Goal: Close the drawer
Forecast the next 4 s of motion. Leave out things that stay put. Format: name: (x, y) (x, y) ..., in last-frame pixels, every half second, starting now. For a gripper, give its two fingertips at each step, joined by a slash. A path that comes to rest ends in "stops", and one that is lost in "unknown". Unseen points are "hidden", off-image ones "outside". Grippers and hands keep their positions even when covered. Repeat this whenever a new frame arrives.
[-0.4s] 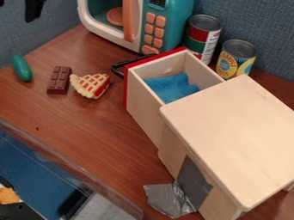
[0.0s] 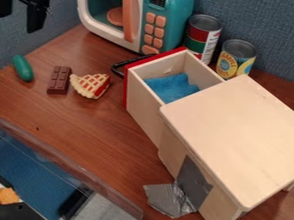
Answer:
wooden drawer with red front: (178, 97) (178, 97) (178, 97) (178, 97) (178, 97) (178, 97) (184, 105) (197, 120) (211, 134)
black robot gripper: (3, 17)/(31, 32) (27, 29)/(48, 31) (50, 42)/(66, 29) (67, 50)/(86, 36) (84, 57)/(105, 46) (99, 73)/(119, 63) (105, 87)/(124, 75) (113, 99)/(133, 87) (124, 112)/(145, 99)

